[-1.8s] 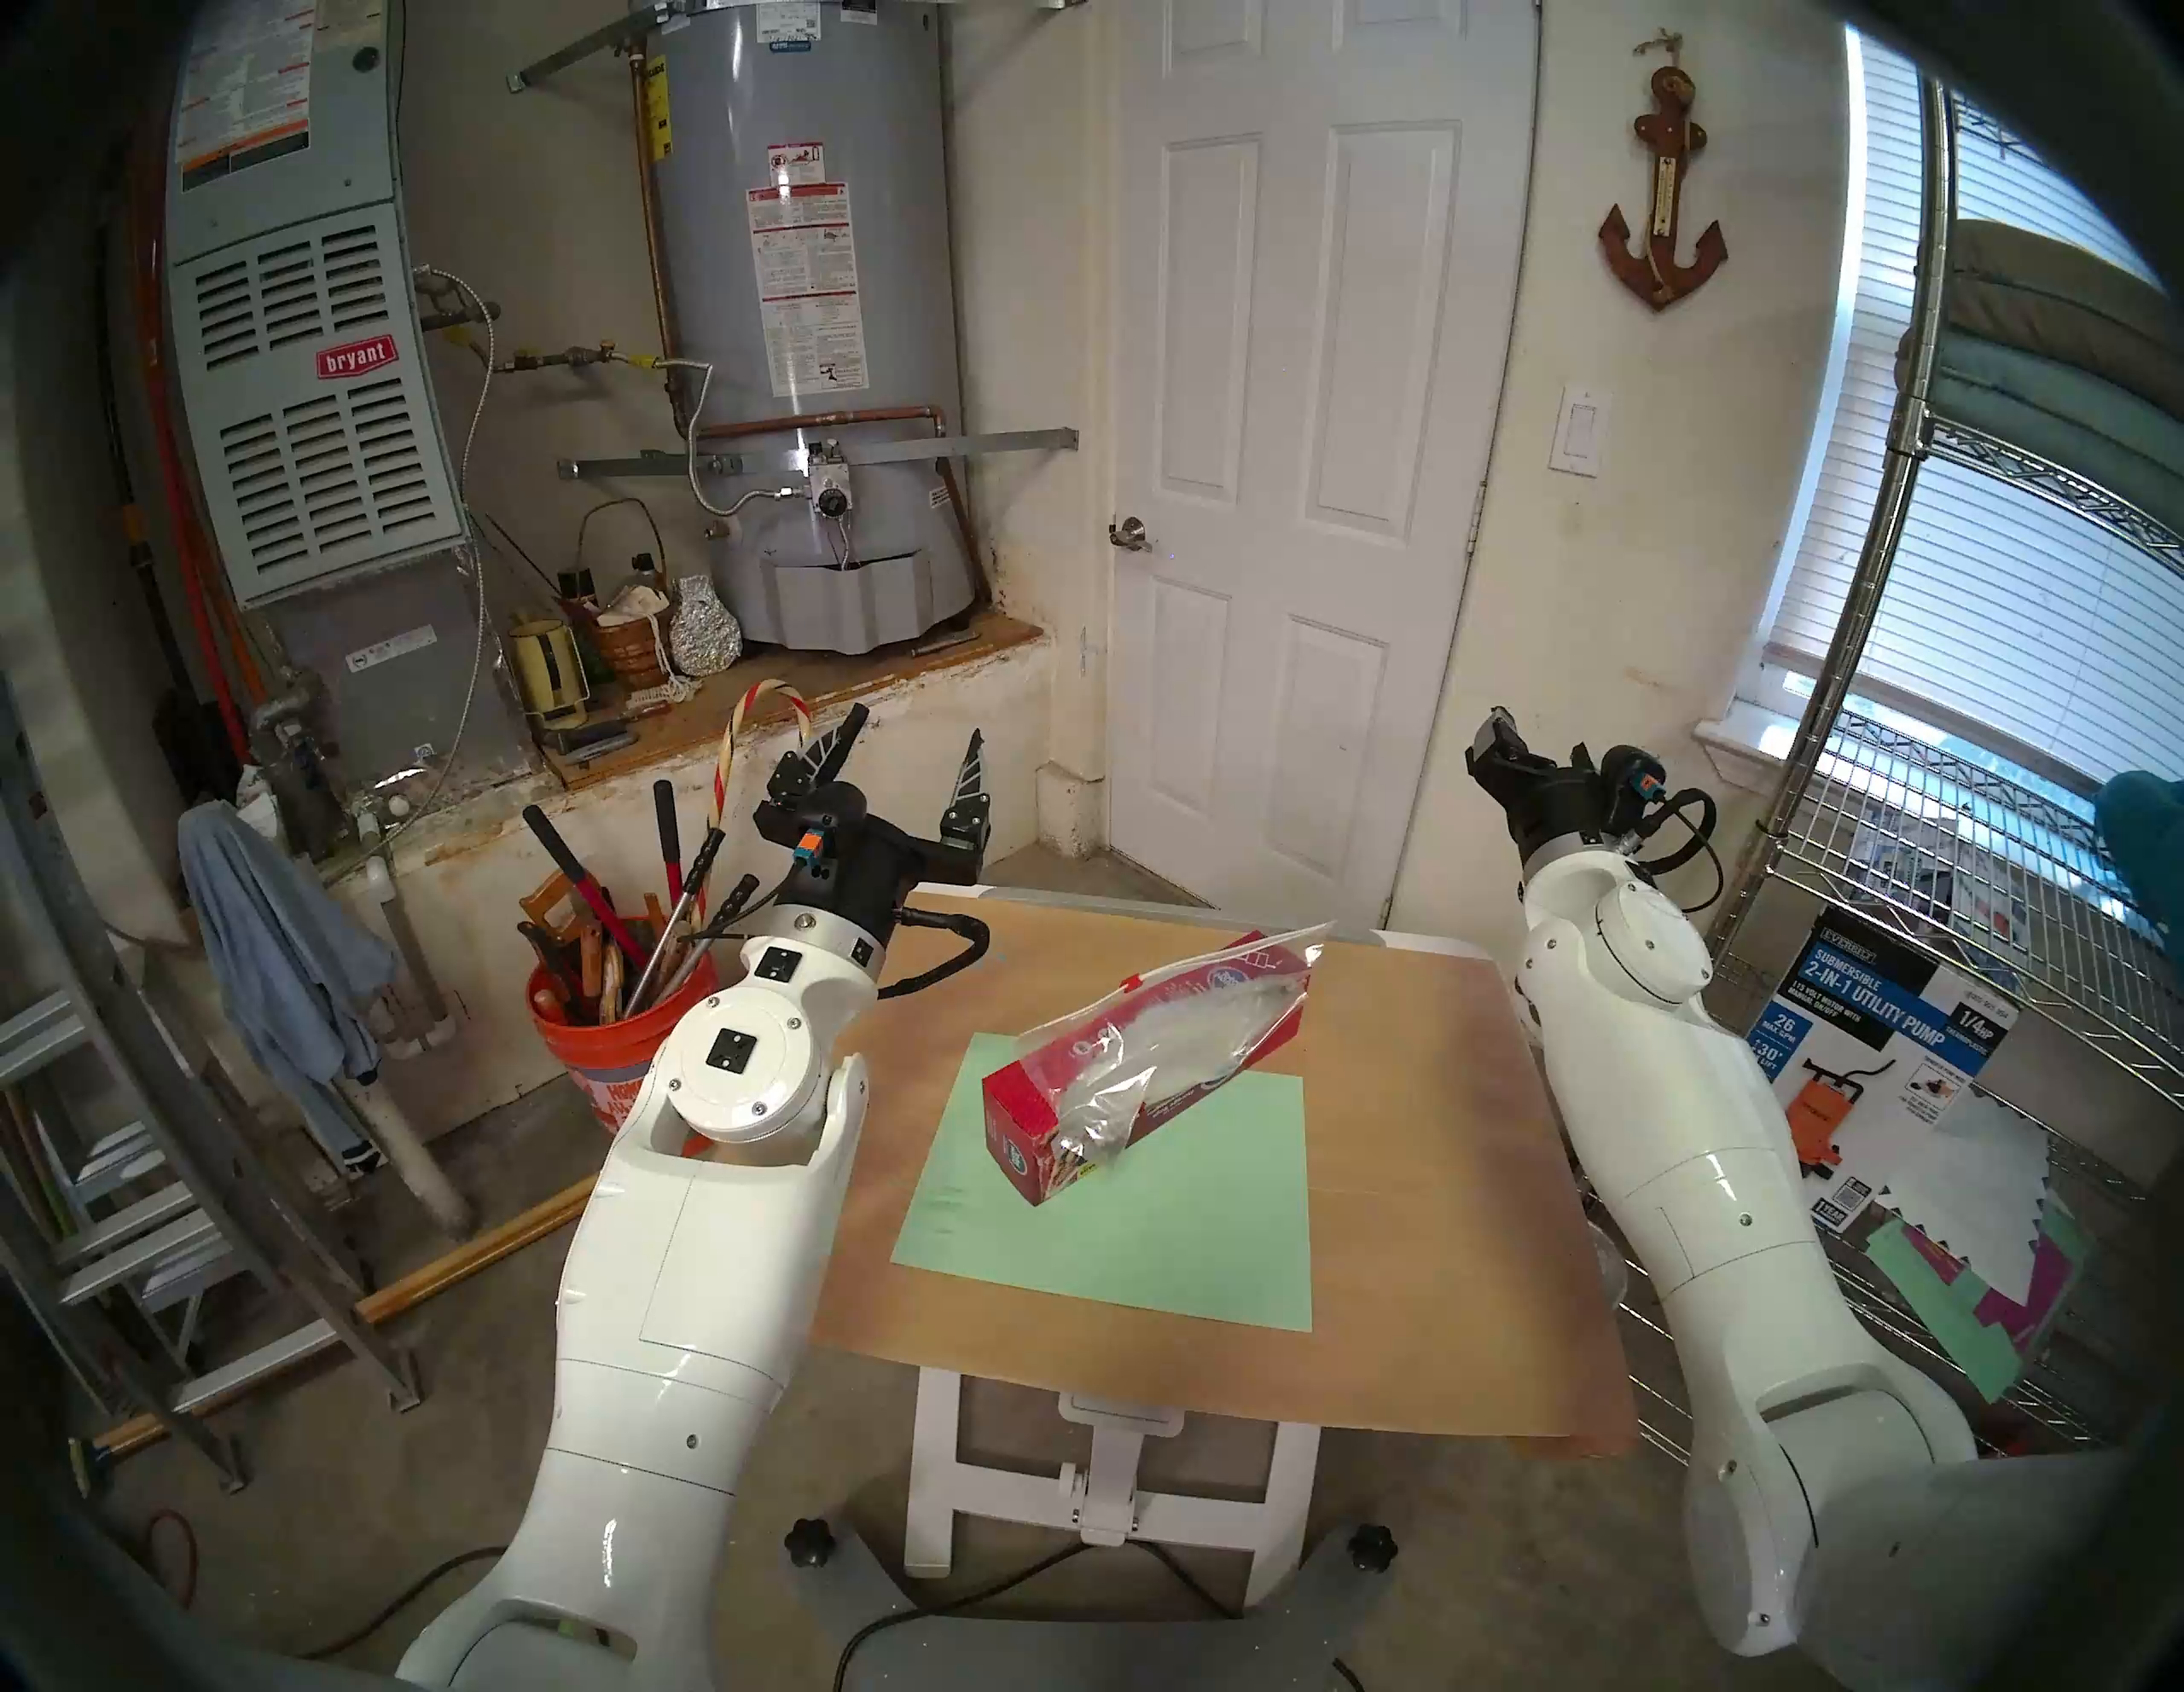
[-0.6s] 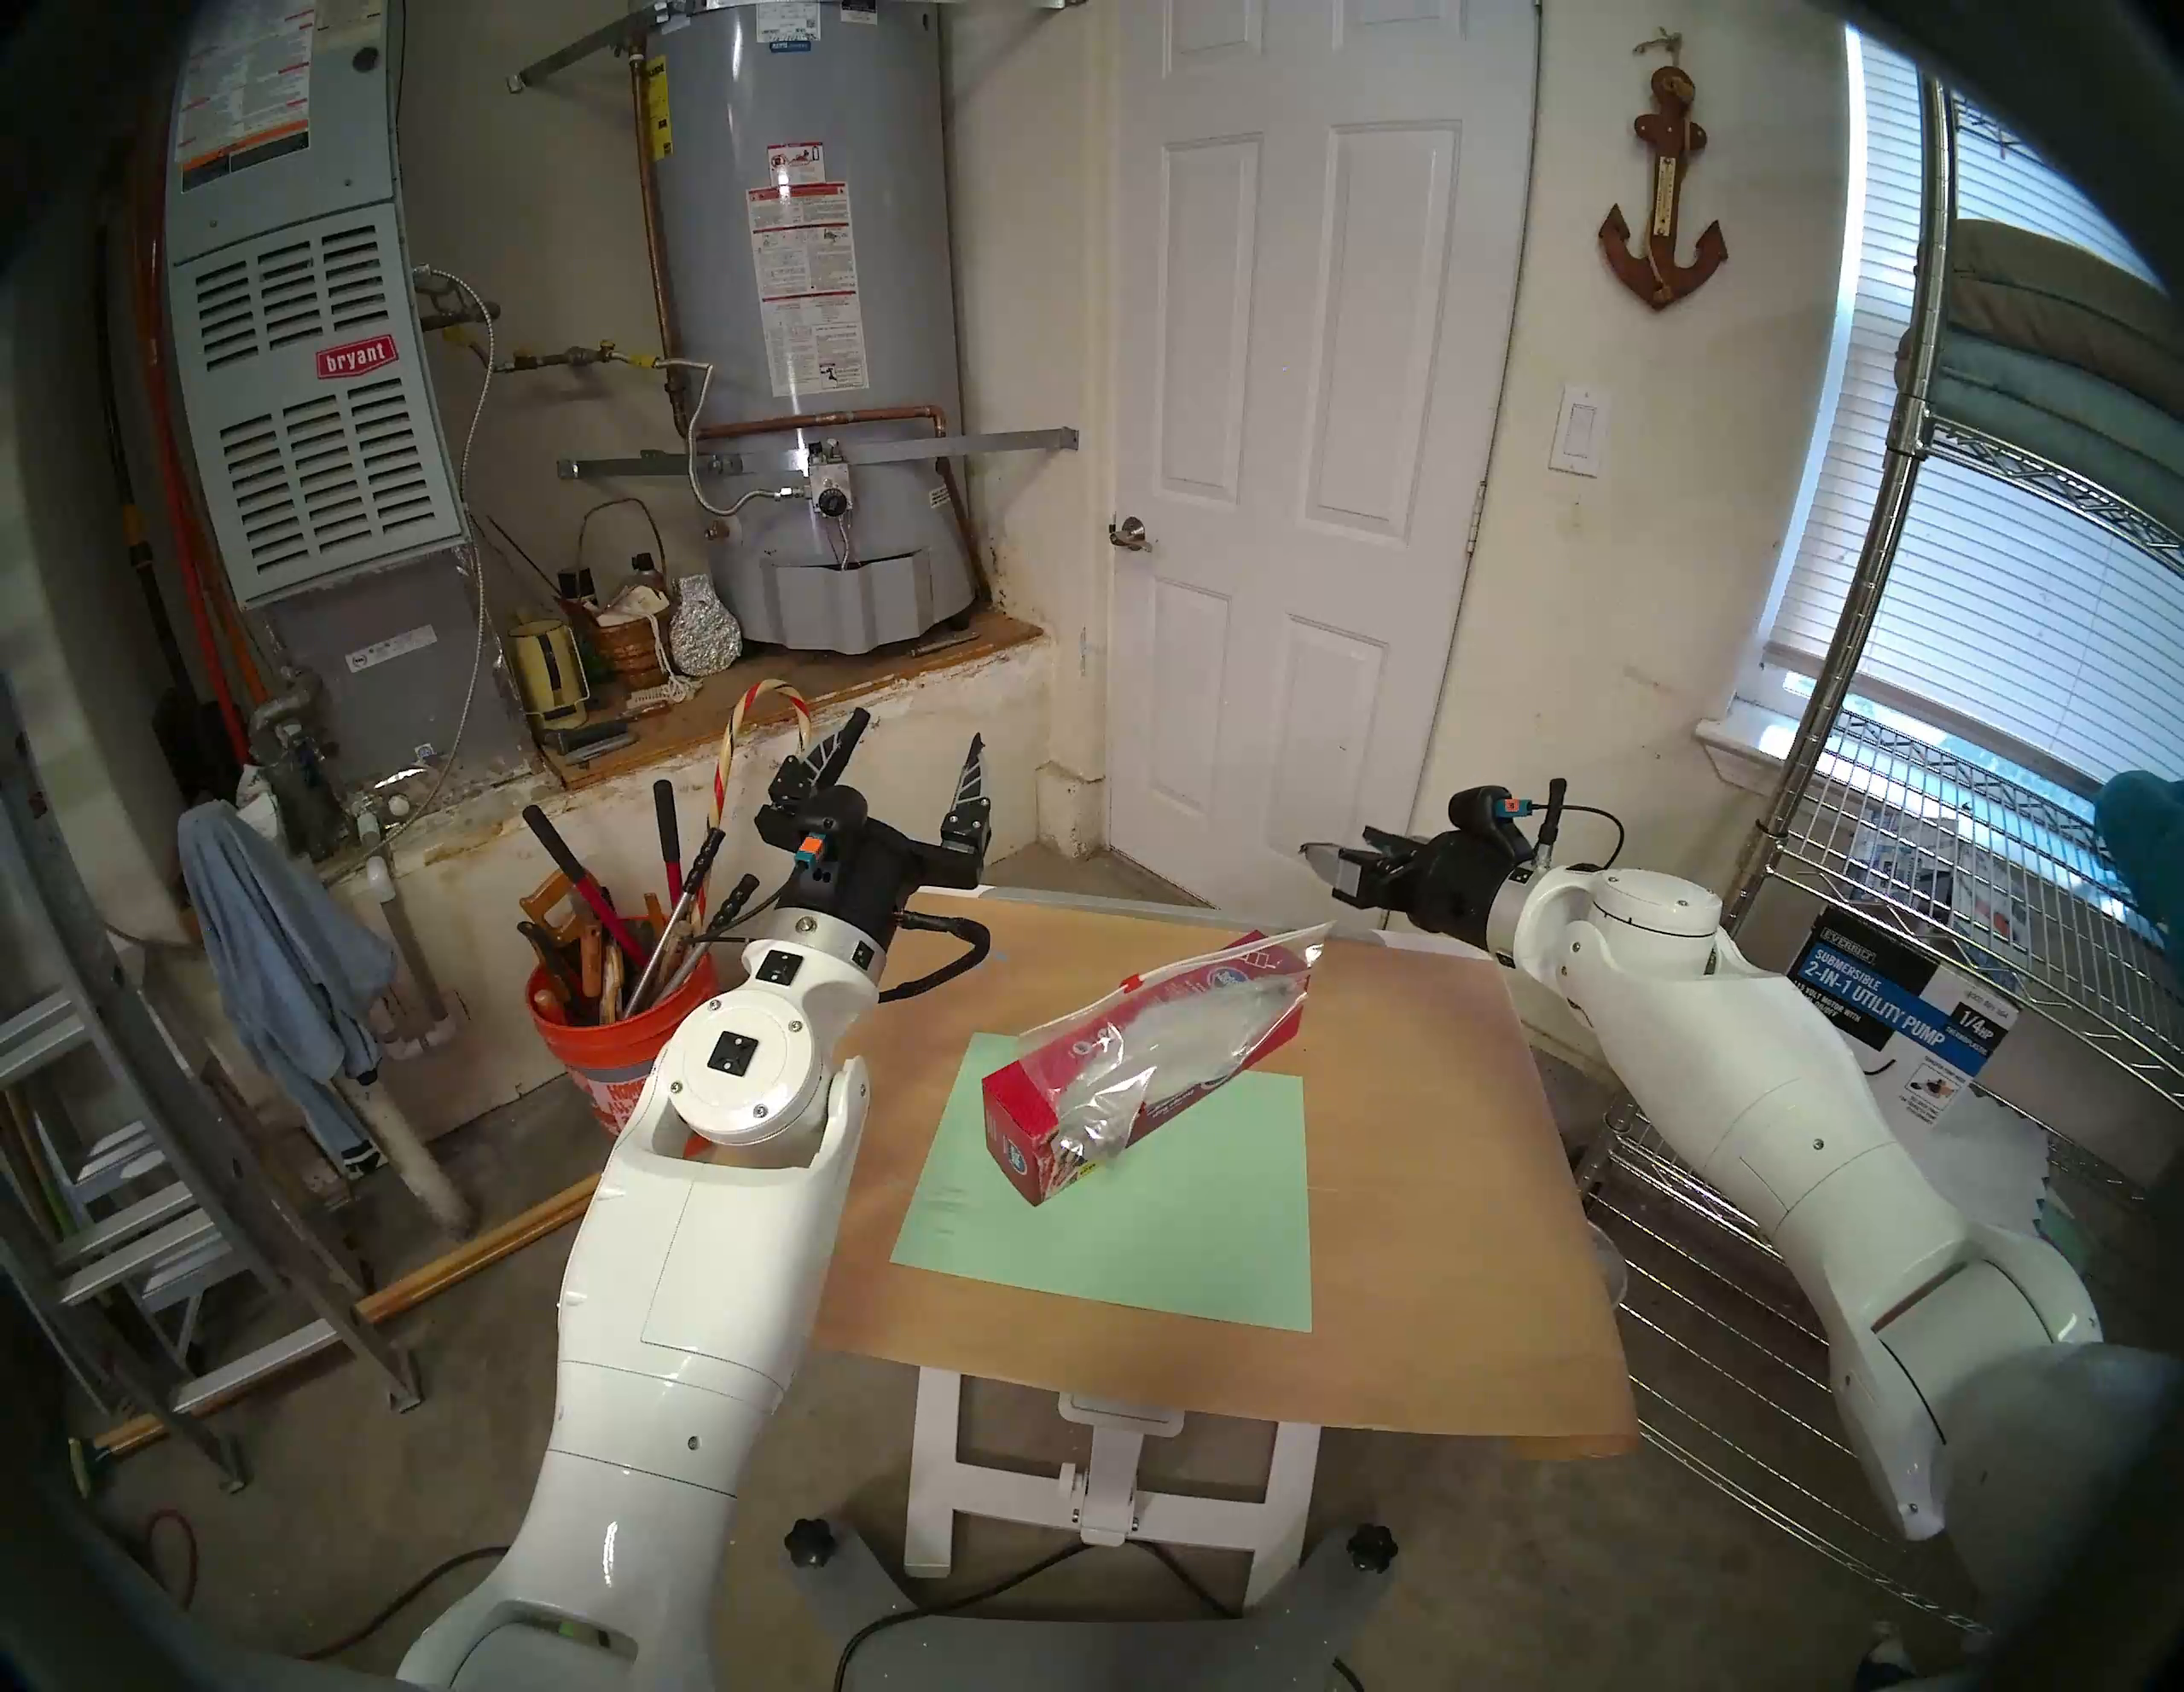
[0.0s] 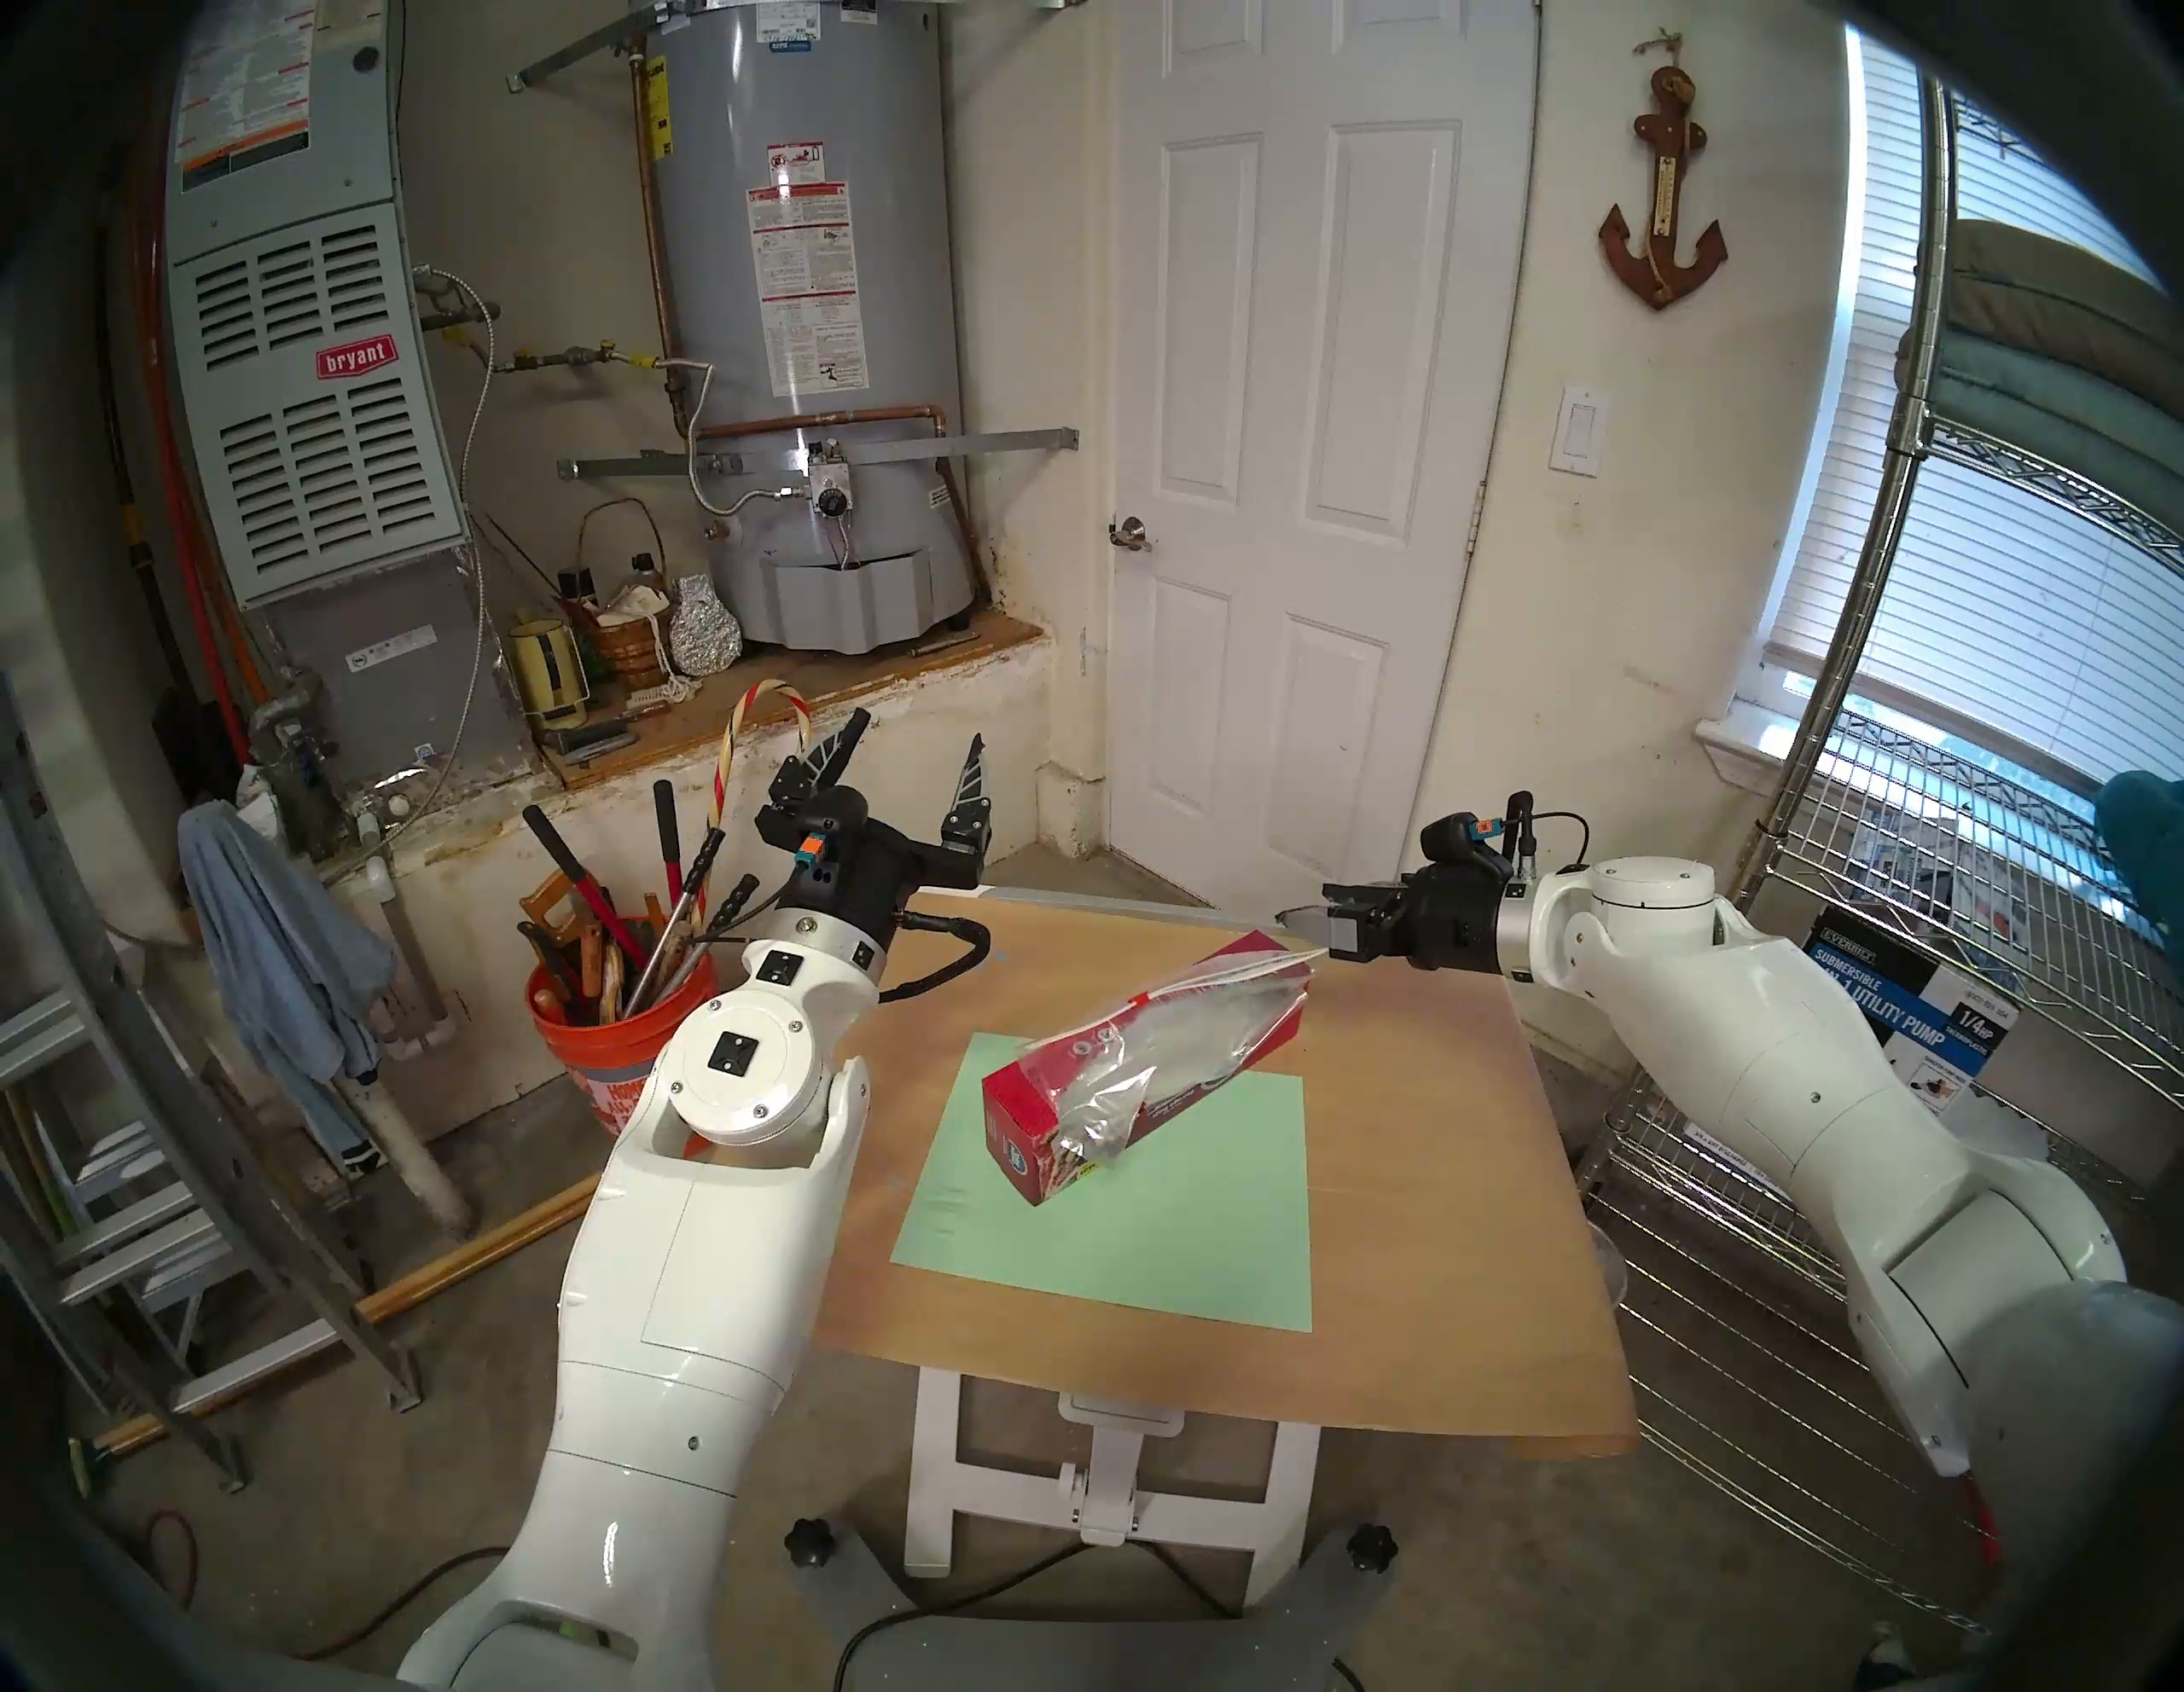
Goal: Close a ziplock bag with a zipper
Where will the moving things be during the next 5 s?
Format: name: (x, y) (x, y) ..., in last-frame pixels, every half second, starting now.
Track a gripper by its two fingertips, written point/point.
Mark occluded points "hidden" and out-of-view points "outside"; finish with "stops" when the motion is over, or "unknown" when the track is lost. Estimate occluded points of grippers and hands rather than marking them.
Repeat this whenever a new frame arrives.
robot's right gripper: (1328, 890)/(1281, 910) (1372, 848)/(1332, 871) (1386, 846)/(1369, 885) (1366, 889)/(1350, 945) (1330, 942)/(1308, 1008) (1332, 948)/(1303, 1009) (1296, 932)/(1272, 994) (1283, 914)/(1256, 972) (1281, 908)/(1246, 954) (1271, 918)/(1224, 964) (1273, 926)/(1224, 968)

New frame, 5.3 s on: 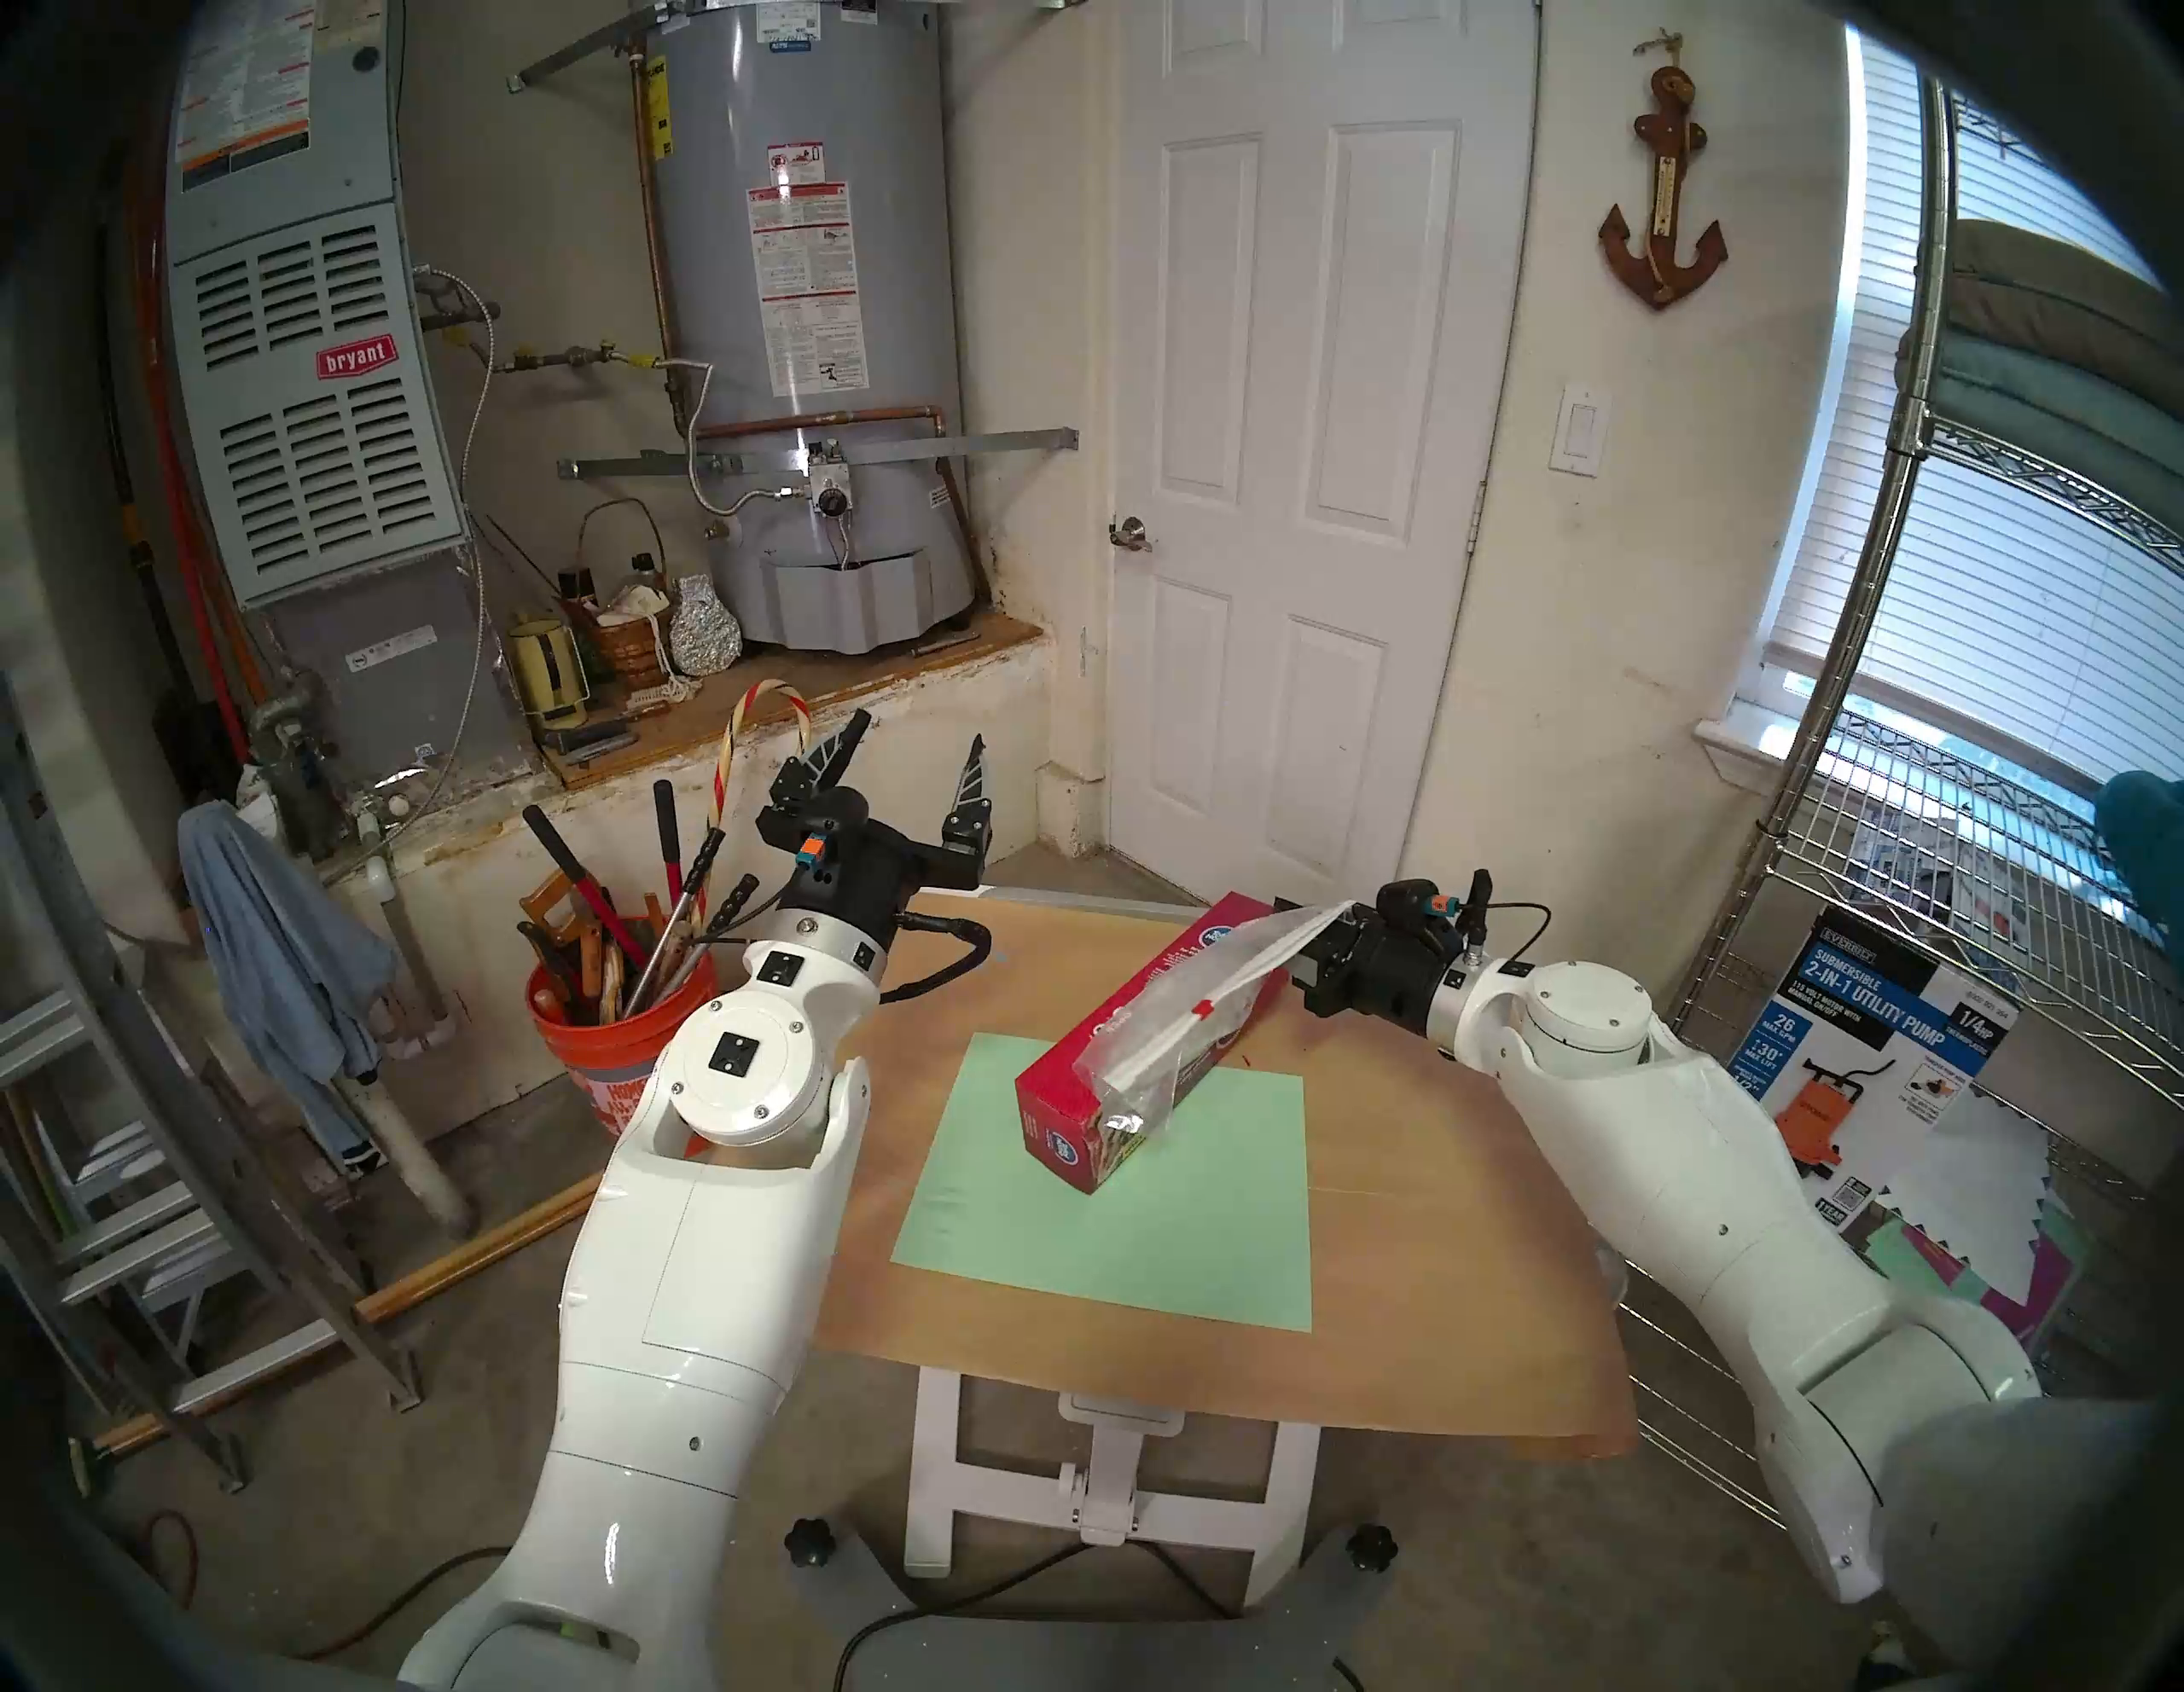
red cardboard box: (1147, 1044) (1129, 1081) (1099, 1133) (1106, 1156) (1160, 1136) (1213, 1127) (1266, 1119) stops
clear ziplock bag: (1191, 1013) (1177, 1067) (1153, 1129) (1153, 1163) (1201, 1146) (1240, 1131) (1280, 1116) stops
robot's right gripper: (1284, 904)/(1247, 927) (1276, 961)/(1250, 975) (1258, 1002)/(1232, 1016) (1277, 1037)/(1247, 1047) (1348, 1066)/(1323, 1065) (1432, 1108)/(1403, 1098) (1473, 1109)/(1431, 1094) (1478, 1119)/(1434, 1100) (1591, 1111)/(1474, 1064) (1626, 1081)/(1498, 1064) (1681, 1038)/(1552, 1052)

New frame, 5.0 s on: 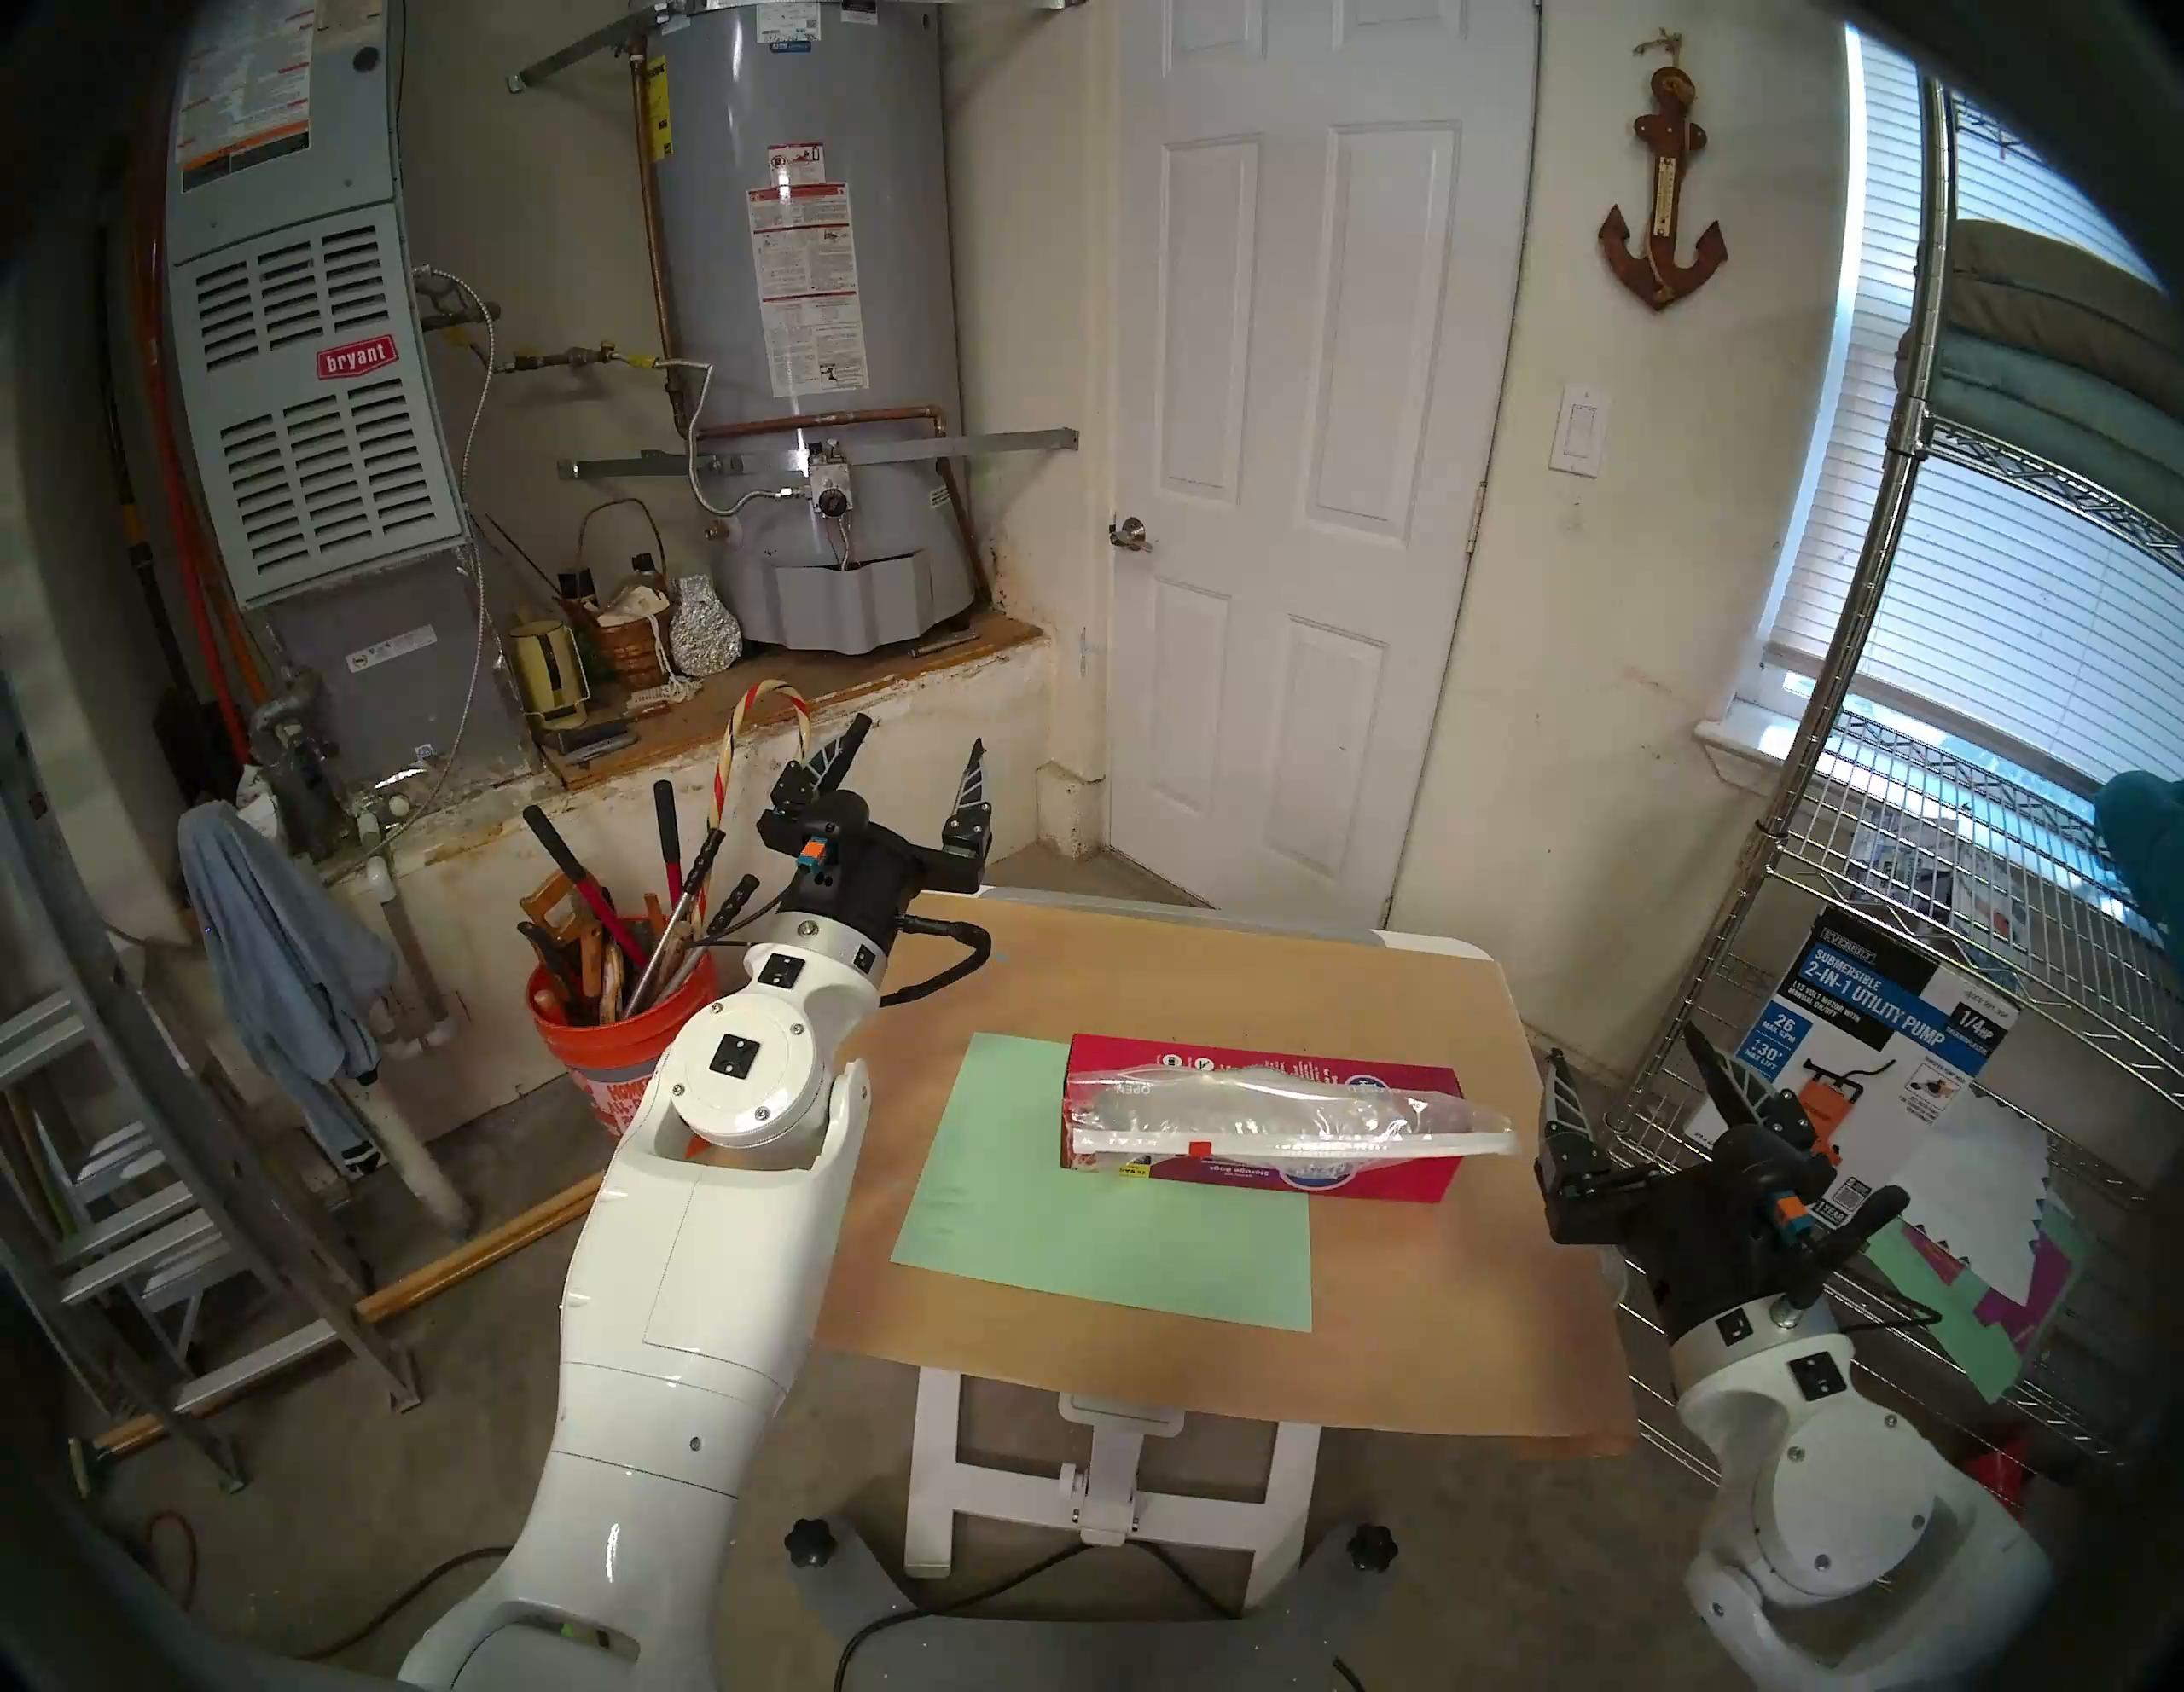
robot's right gripper: (1681, 1038)/(1552, 1052) (1744, 944)/(1606, 980) (1718, 843)/(1591, 902) (1628, 871)/(1513, 957) (1533, 978)/(1413, 1102) (1384, 1159)/(1271, 1312) (1288, 1214)/(1197, 1353) (1199, 1209)/(1127, 1336) (1170, 1164)/(1103, 1276) (1189, 1165)/(1125, 1265) (1157, 1157)/(1110, 1247)

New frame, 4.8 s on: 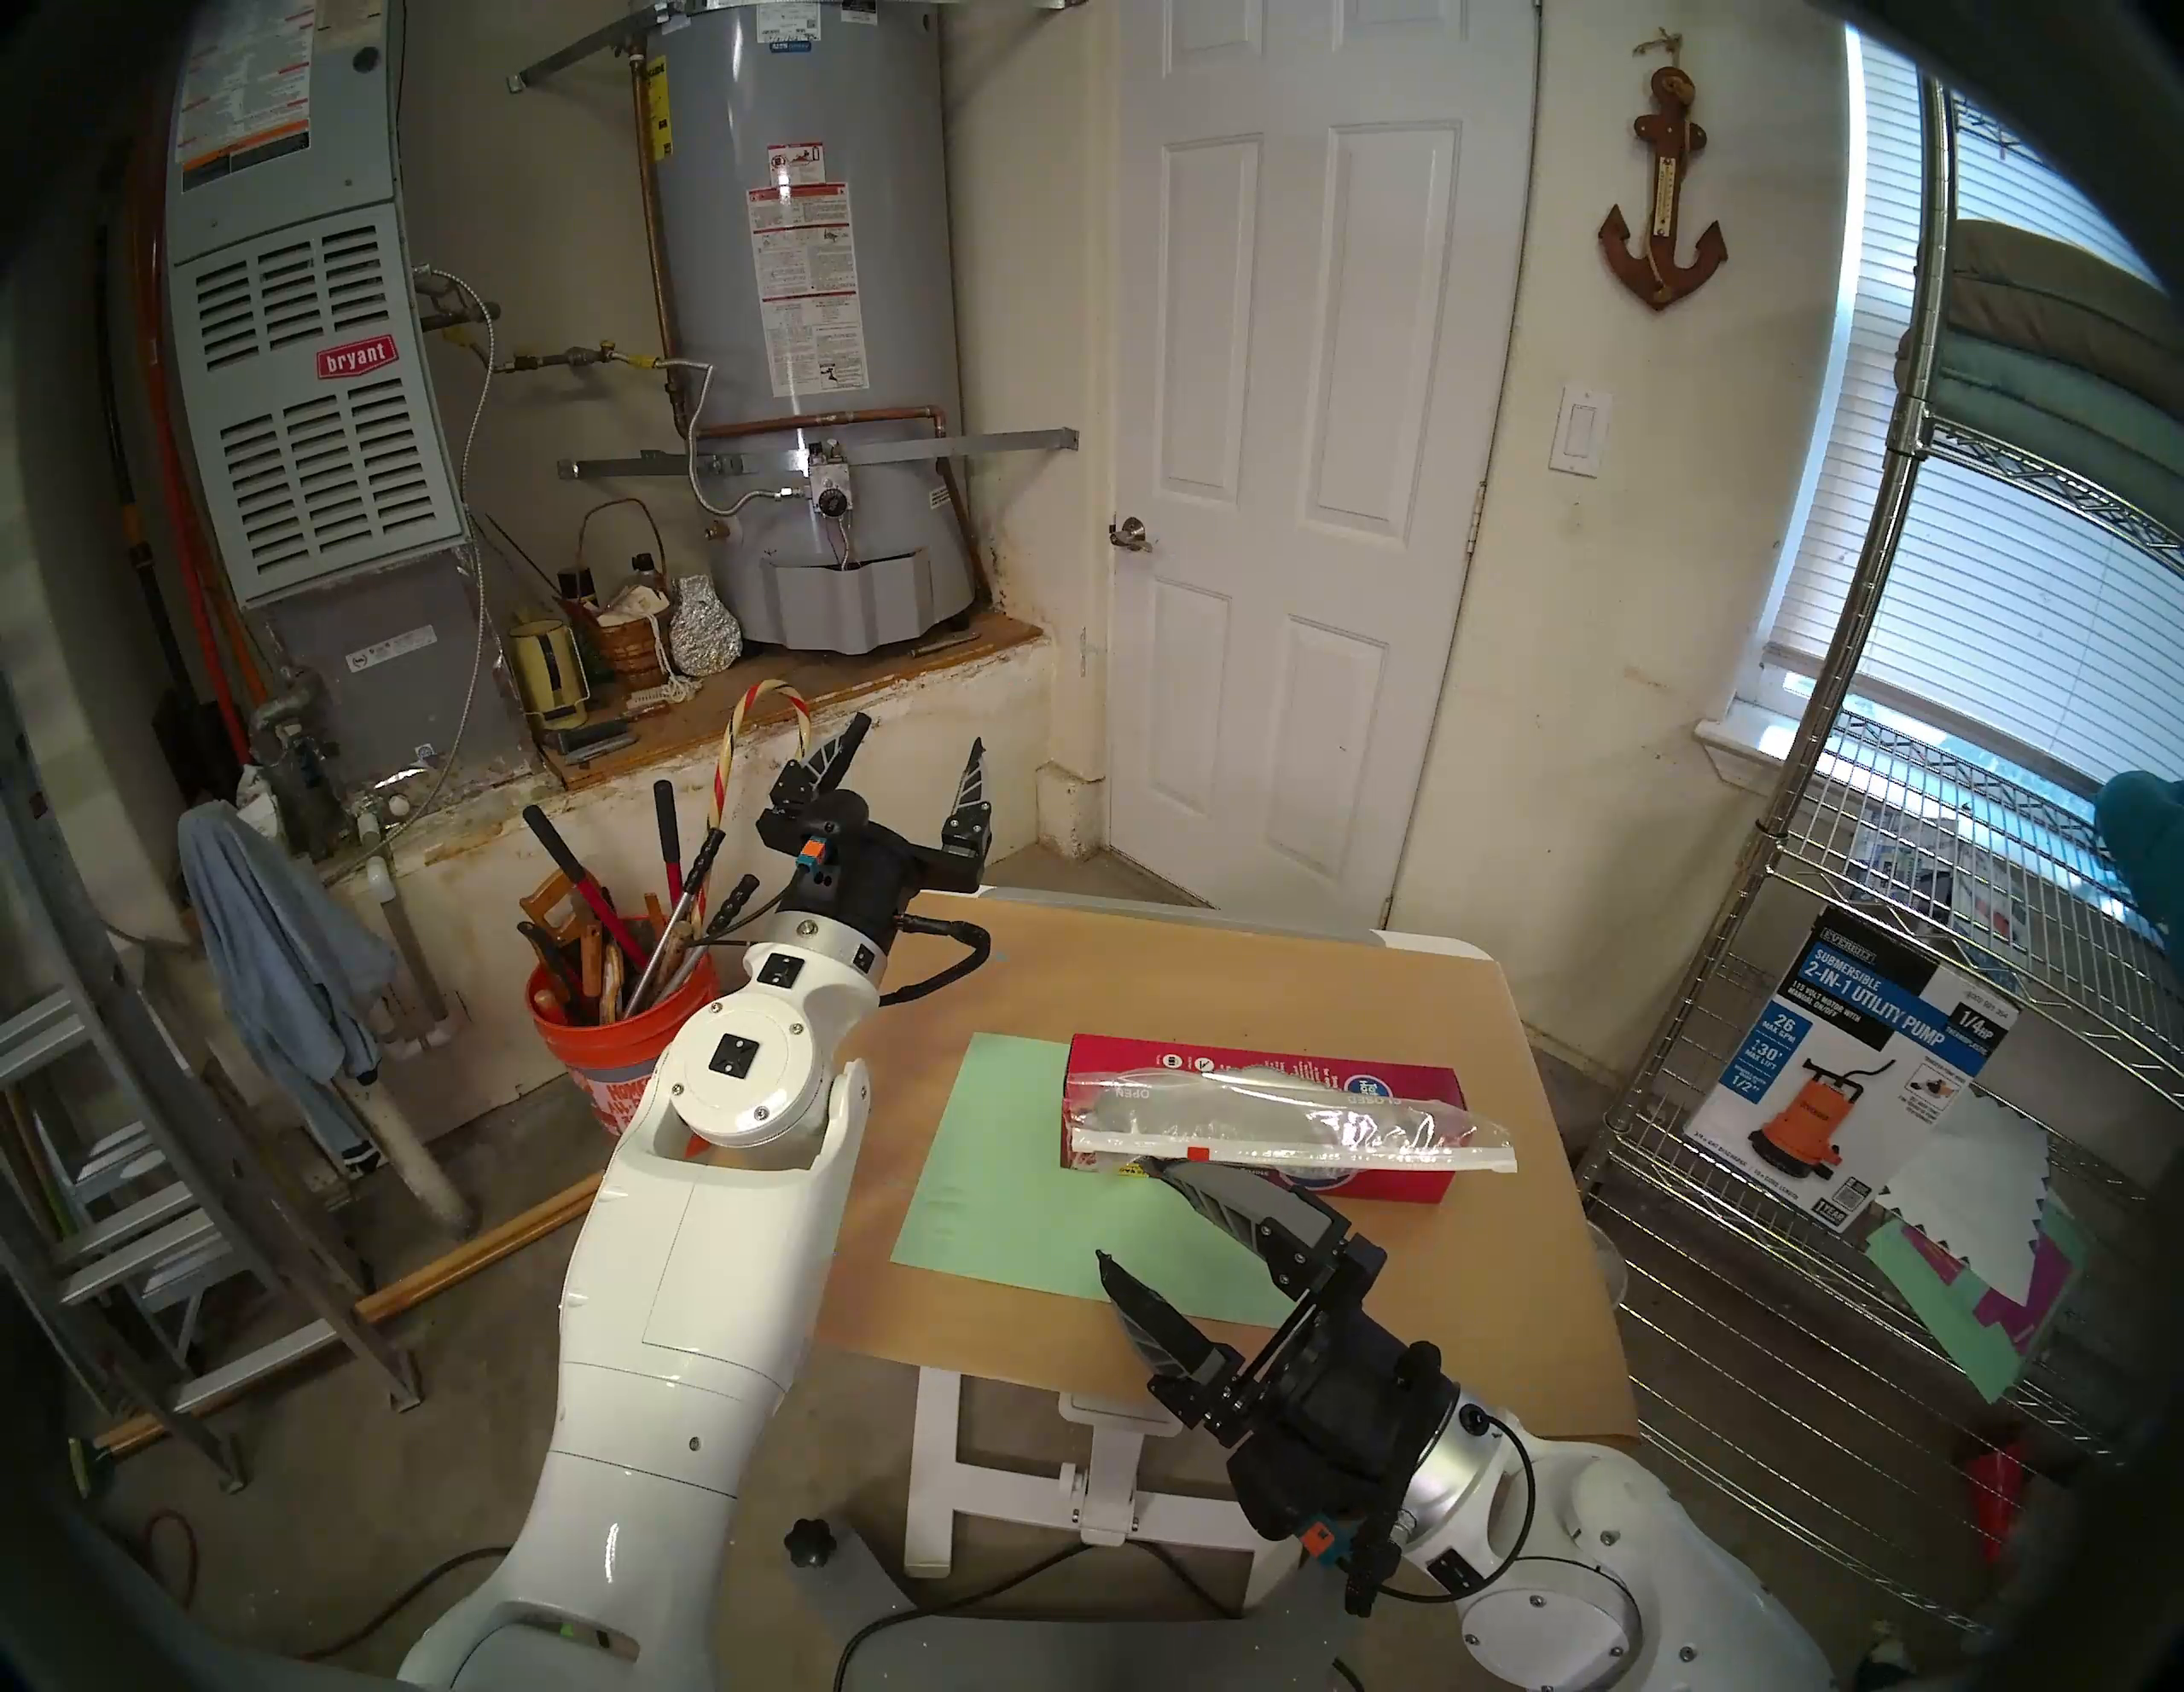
robot's right gripper: (1160, 1162)/(1106, 1256) (1188, 1138)/(1145, 1222) (1200, 1107)/(1158, 1184) (1218, 1086)/(1183, 1160) (1219, 1088)/(1187, 1162) (1243, 1102)/(1215, 1174) (1223, 1097)/(1193, 1166) (1221, 1043)/(1188, 1115) (1239, 1046)/(1206, 1124) (1214, 1030)/(1179, 1110) (1196, 1008)/(1166, 1091)

